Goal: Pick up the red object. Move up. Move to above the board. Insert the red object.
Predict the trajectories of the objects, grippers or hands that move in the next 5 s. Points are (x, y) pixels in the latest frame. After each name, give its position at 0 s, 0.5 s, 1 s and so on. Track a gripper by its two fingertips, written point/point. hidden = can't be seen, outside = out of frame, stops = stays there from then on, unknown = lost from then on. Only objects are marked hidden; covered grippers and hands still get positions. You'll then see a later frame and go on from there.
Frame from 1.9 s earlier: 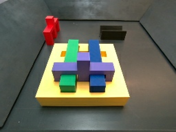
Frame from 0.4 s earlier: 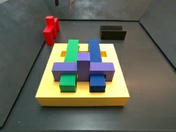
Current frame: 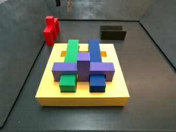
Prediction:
red three-pronged block: (51, 30) (51, 30) (51, 30) (51, 30) (51, 30) (51, 30) (52, 30) (53, 29) (54, 29) (53, 25) (53, 12)
robot gripper: (59, 6)/(69, 12) (55, 13)/(61, 19) (50, 19)/(50, 27) (51, 18)/(48, 26) (52, 18)/(48, 26) (53, 18)/(48, 26) (52, 19)/(49, 24) (52, 20)/(51, 23) (53, 19)/(52, 22) (53, 15)/(51, 18) (52, 2)/(51, 5)

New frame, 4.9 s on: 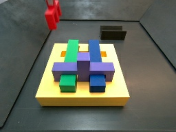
red three-pronged block: (53, 13) (53, 5) (65, 1) (88, 1) (90, 0) (85, 0) (90, 1) (97, 1) (82, 18) (84, 26) (84, 32)
robot gripper: (52, 2)/(51, 5) outside outside outside outside outside outside outside (74, 7)/(89, 7) (77, 17)/(91, 17) (78, 23)/(91, 23)

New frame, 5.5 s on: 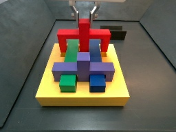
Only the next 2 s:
red three-pronged block: (84, 36) (85, 40) (84, 42) (84, 44) (85, 47)
robot gripper: (78, 28)/(91, 28) (78, 32)/(92, 32) (78, 34)/(91, 34) (78, 36)/(91, 37) (79, 39)/(91, 40)

